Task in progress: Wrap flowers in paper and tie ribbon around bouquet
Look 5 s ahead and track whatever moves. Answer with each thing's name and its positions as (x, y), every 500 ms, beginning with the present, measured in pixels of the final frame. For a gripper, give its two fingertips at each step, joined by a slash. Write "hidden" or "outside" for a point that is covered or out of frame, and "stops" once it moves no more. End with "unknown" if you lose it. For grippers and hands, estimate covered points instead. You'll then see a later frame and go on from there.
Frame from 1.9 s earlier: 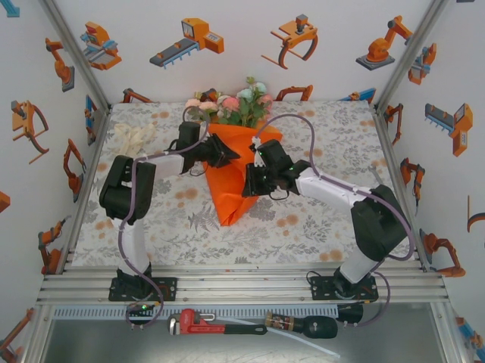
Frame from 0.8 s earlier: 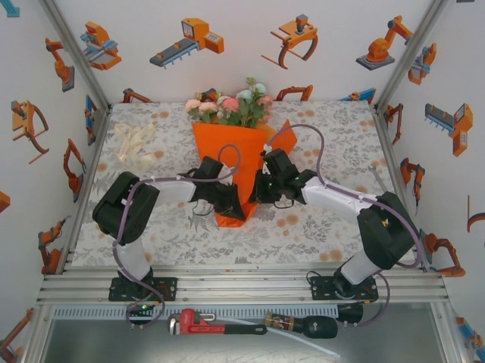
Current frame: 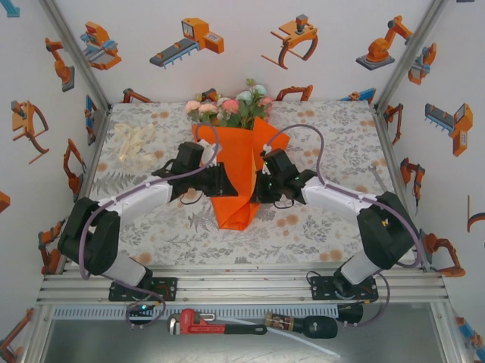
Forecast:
robot's left gripper: (230, 182)/(235, 182) (218, 199)/(223, 198) (207, 196)/(212, 194) (203, 174)/(210, 166) (209, 171)/(216, 164) (216, 167)/(216, 167) (218, 166)/(218, 166) (223, 162)/(223, 162) (221, 164)/(227, 159) (211, 165)/(211, 165) (207, 170)/(207, 170)
robot's right gripper: (252, 190)/(253, 190) (233, 181)/(235, 181) (218, 192)/(229, 192) (218, 195)/(226, 195) (218, 196)/(226, 196) (219, 197)/(226, 197) (226, 190)/(236, 190) (270, 165)/(282, 174) (262, 166)/(267, 170) (257, 165)/(266, 169) (247, 156)/(254, 158)

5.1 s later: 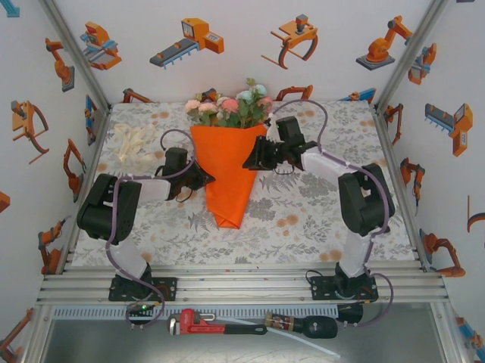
orange wrapping paper: (228, 168) (227, 168) (228, 168) (229, 168) (229, 168) (228, 168) (226, 168) (228, 168) (233, 169) (240, 167) (240, 167)
robot's left gripper: (207, 170)/(207, 170) (201, 173)/(205, 170) (227, 168)/(232, 167) (228, 198)/(231, 198) (228, 198)/(231, 197) (223, 199)/(226, 199) (216, 188)/(225, 187) (197, 173)/(208, 169) (202, 184)/(209, 181) (211, 184)/(222, 180) (158, 150)/(169, 143)
robot's right gripper: (246, 155)/(252, 158) (242, 169)/(247, 171) (242, 168)/(248, 171) (243, 172)/(250, 176) (250, 162)/(255, 168) (267, 121)/(272, 128) (268, 123)/(275, 129) (229, 176)/(237, 180) (237, 171)/(245, 175) (255, 154)/(265, 159) (260, 149)/(271, 154)

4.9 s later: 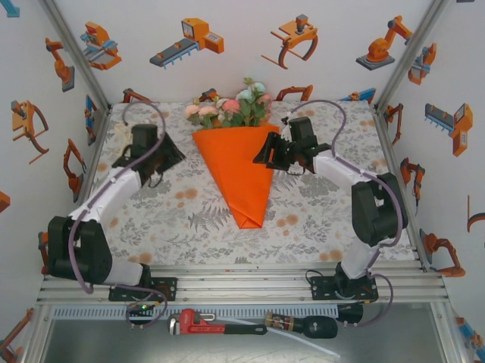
cream ribbon: (134, 144) (134, 144) (135, 144) (146, 144) (194, 128) (220, 128) (227, 134) (238, 147) (246, 168) (246, 189) (246, 209)
robot's left gripper: (164, 153)/(175, 146) (113, 140)/(122, 133) (118, 132)/(127, 127) (126, 124)/(126, 124) (184, 64)/(184, 64) (212, 79)/(212, 79) (219, 85)/(219, 85) (150, 105)/(152, 104) (140, 128)/(141, 128) (198, 188)/(201, 188) (177, 182)/(190, 179)
robot's right gripper: (259, 150)/(270, 155) (273, 135)/(285, 140) (276, 139)/(288, 144) (277, 137)/(289, 141) (242, 116)/(256, 114) (244, 105)/(258, 98) (237, 92)/(239, 91) (332, 84)/(332, 84) (473, 136)/(473, 136) (431, 165)/(431, 165) (376, 129)/(389, 144)

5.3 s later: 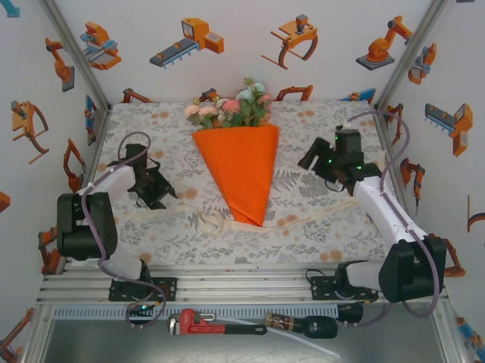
orange wrapping paper: (240, 167) (240, 167) (240, 167) (240, 167) (240, 167) (241, 167) (241, 167) (241, 166) (240, 164) (237, 178) (235, 191)
bunch of artificial flowers: (233, 121) (233, 121) (233, 121) (233, 121) (233, 121) (233, 121) (233, 121) (233, 121) (233, 122) (234, 131) (235, 139)
robot's left gripper: (158, 198)/(167, 189) (178, 204)/(184, 199) (169, 200)/(169, 200) (138, 210)/(138, 210) (136, 216)/(141, 210) (174, 160)/(189, 147) (204, 170)/(218, 157) (215, 171)/(220, 165) (218, 160)/(218, 160) (212, 184)/(215, 181) (196, 190)/(207, 180)
robot's right gripper: (309, 154)/(323, 162) (311, 201)/(326, 214) (311, 209)/(321, 218) (345, 214)/(345, 214) (370, 197)/(371, 198) (296, 159)/(309, 169) (275, 167)/(283, 175) (267, 168)/(272, 174) (269, 160)/(269, 160) (263, 194)/(266, 196) (274, 183)/(286, 190)

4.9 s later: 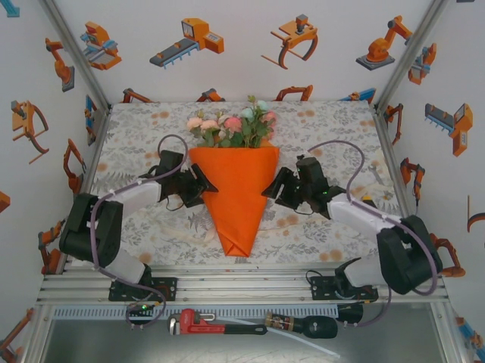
cream ribbon: (252, 224) (252, 224) (252, 224) (252, 222) (247, 213) (237, 202) (218, 196) (215, 203) stops
robot's left gripper: (199, 191)/(209, 182) (170, 186)/(182, 175) (128, 221)/(143, 202) (138, 228)/(147, 214) (135, 186)/(135, 186) (136, 163)/(136, 163) (162, 168)/(162, 168) (174, 168)/(174, 168) (184, 167)/(184, 167) stops
robot's right gripper: (270, 184)/(281, 191) (339, 183)/(350, 197) (342, 203)/(351, 213) (343, 188)/(343, 188) (332, 171)/(332, 171) (318, 160)/(318, 160) (181, 189)/(195, 178) (226, 155)/(241, 150) (269, 172)/(283, 180) (268, 181)/(275, 185) (270, 178)/(277, 182)

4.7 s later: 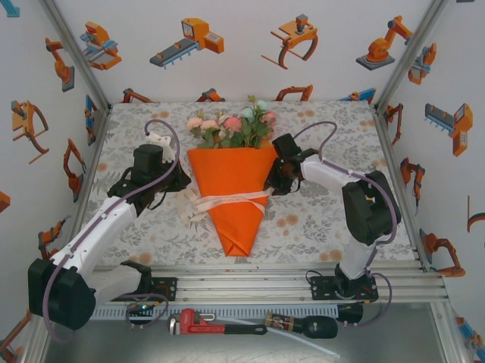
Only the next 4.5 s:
cream ribbon: (216, 202) (216, 202) (216, 202) (216, 203) (216, 203) (217, 199) (208, 197) (207, 198) (222, 192) (234, 187)
robot's left gripper: (185, 167)/(185, 167) (185, 167)/(185, 167) (185, 167)/(185, 167) (186, 167)/(186, 167) (186, 168)/(186, 168) (186, 168)/(186, 168) (177, 169)/(177, 169) (180, 174)/(180, 174) (254, 140)/(259, 143) (218, 138)/(230, 146)
robot's right gripper: (270, 180)/(278, 185) (267, 177)/(279, 183) (267, 181)/(273, 183) (269, 184)/(280, 189) (271, 185)/(276, 188) (272, 179)/(273, 179) (185, 123)/(185, 123) (170, 138)/(184, 139) (287, 134)/(301, 141) (273, 147)/(287, 151)

